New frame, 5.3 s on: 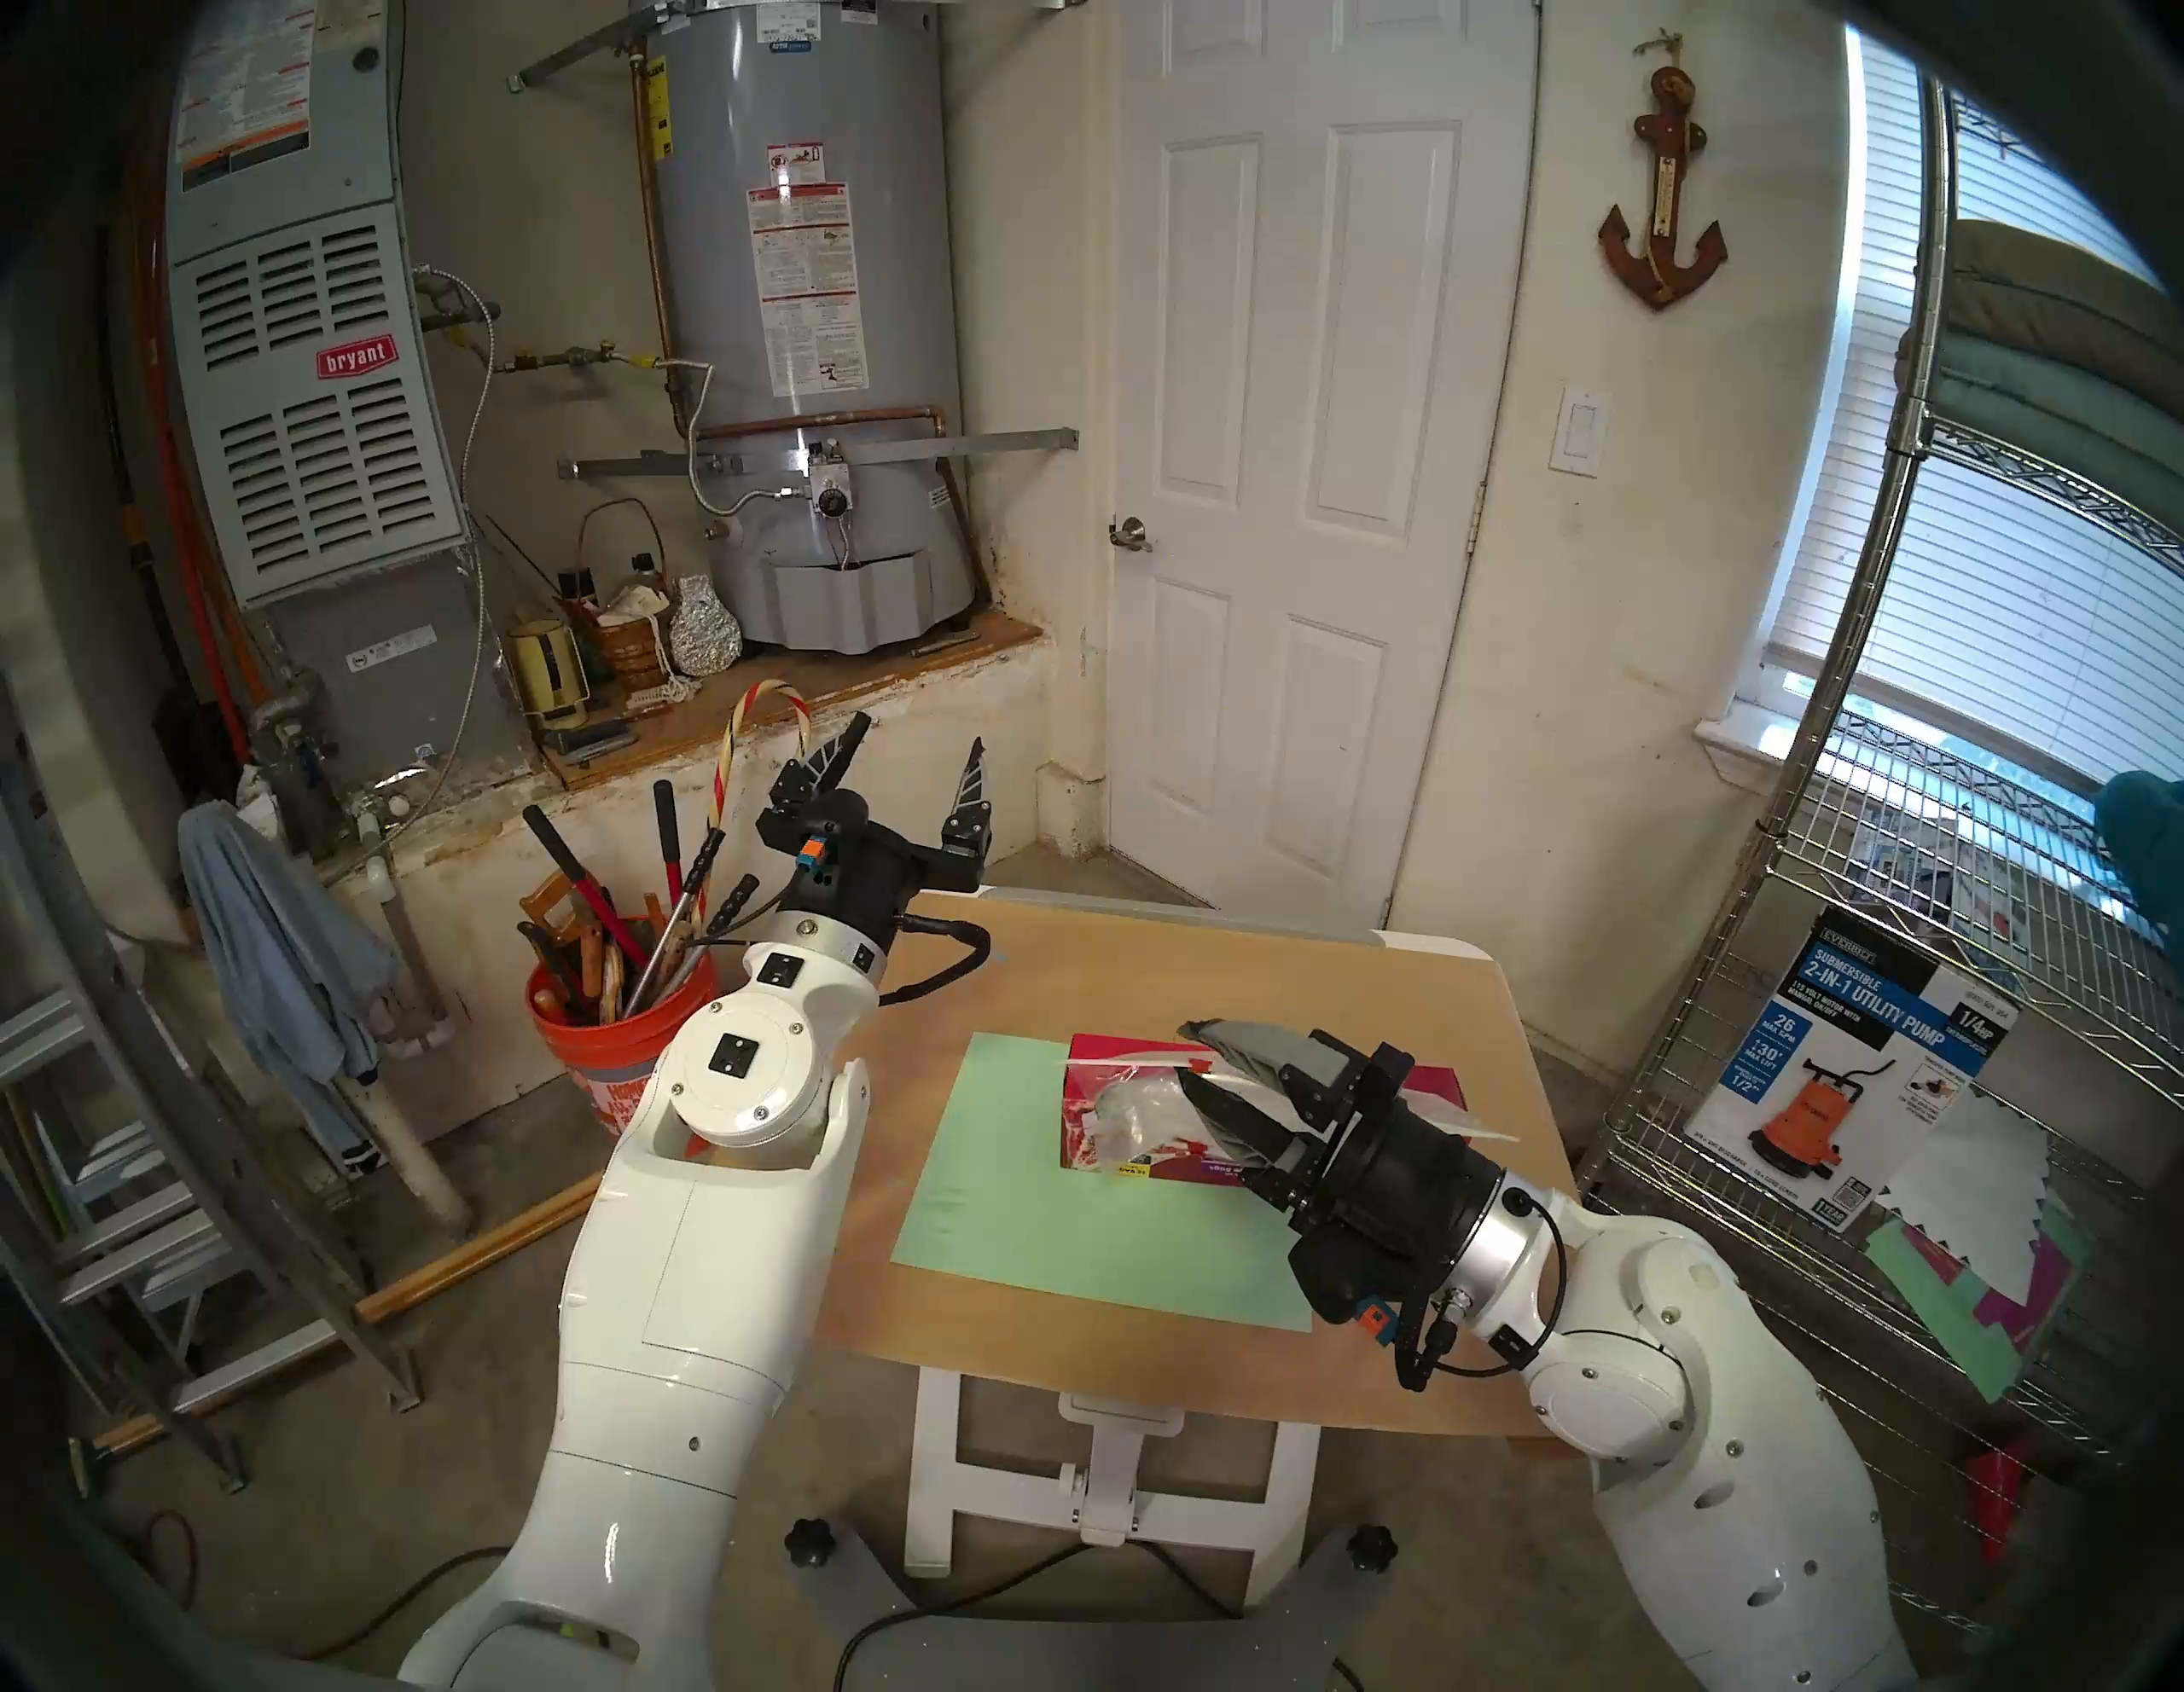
robot's right gripper: (1203, 1002)/(1178, 1090) (1198, 1008)/(1181, 1073) (1183, 1004)/(1172, 1062) (1197, 962)/(1176, 1059) (1198, 958)/(1176, 1055) (1121, 1025)/(1127, 1116) (1099, 1059)/(1136, 1145) (1091, 1106)/(1128, 1199) (1118, 1145)/(1162, 1218) (1119, 1165)/(1164, 1218) (1125, 1162)/(1168, 1204)

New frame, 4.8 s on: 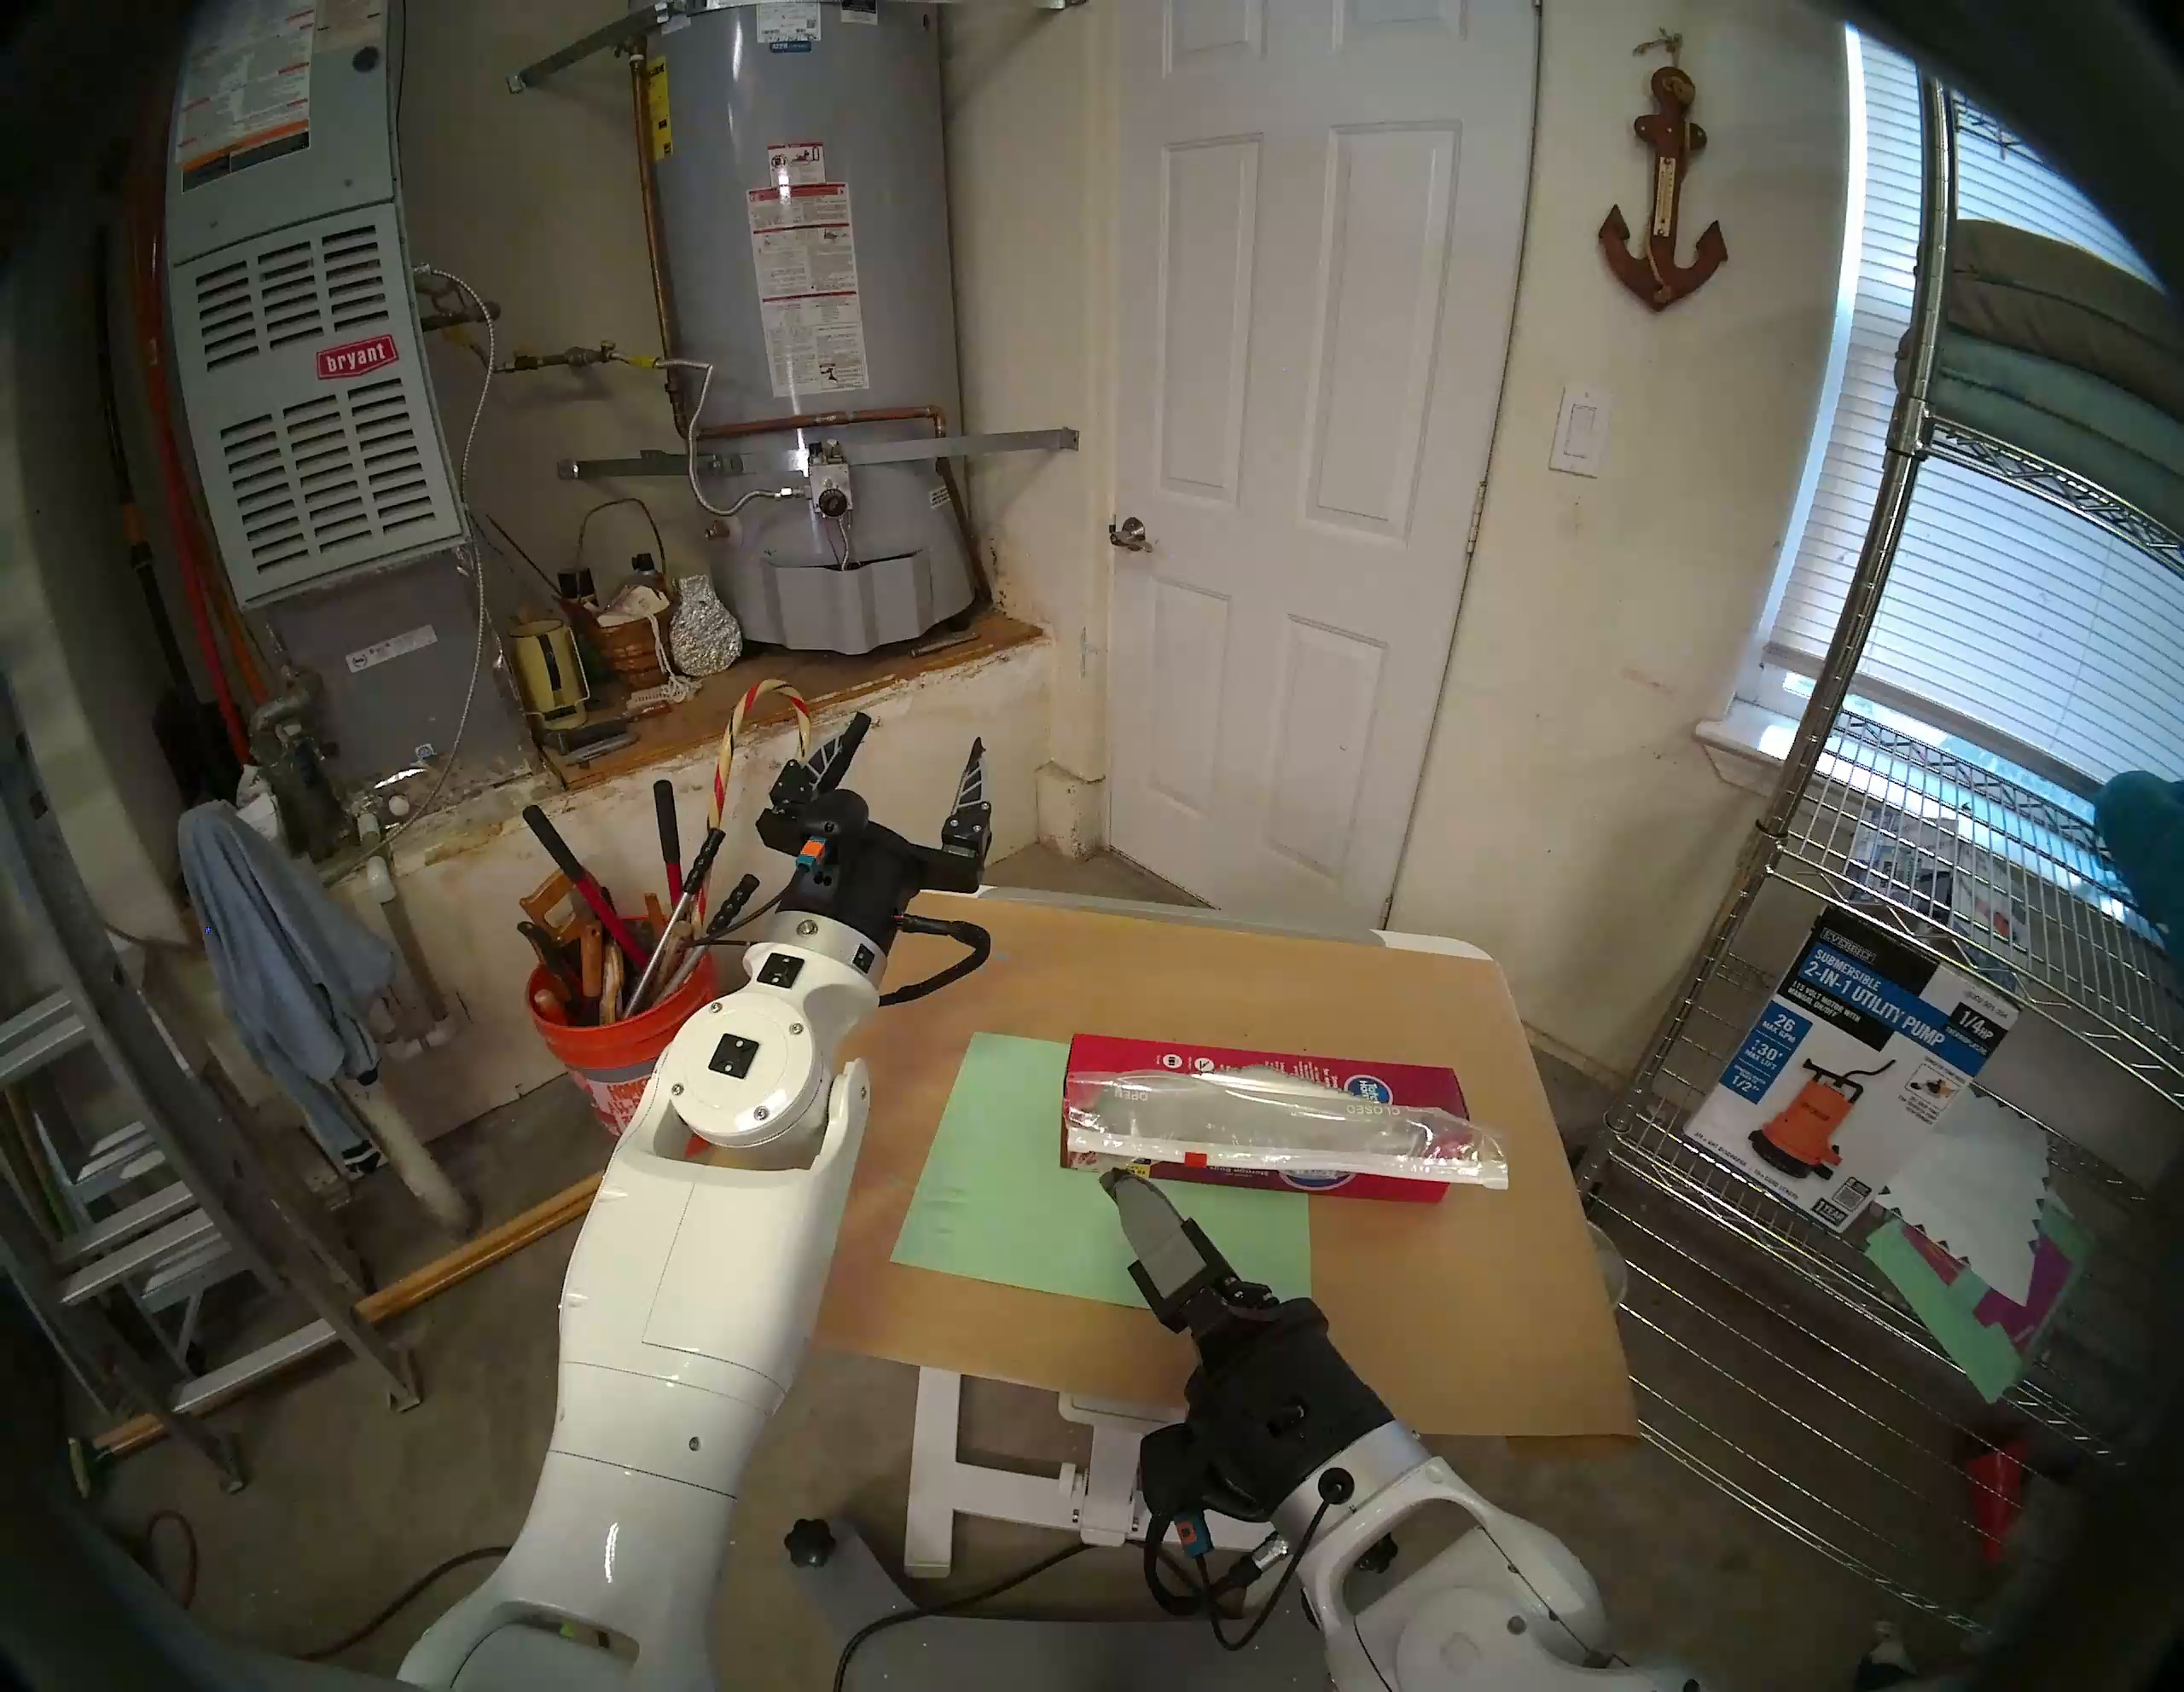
robot's right gripper: (1123, 1171)/(1166, 1216) (1127, 1133)/(1169, 1174) (1144, 1116)/(1185, 1163) (1154, 1132)/(1194, 1179) (1155, 1146)/(1194, 1192) (1150, 1145)/(1194, 1186) (1152, 1104)/(1195, 1145) (1161, 1069)/(1199, 1118) (1165, 987)/(1201, 1058) (1147, 938)/(1181, 1028) (1155, 932)/(1190, 1033)

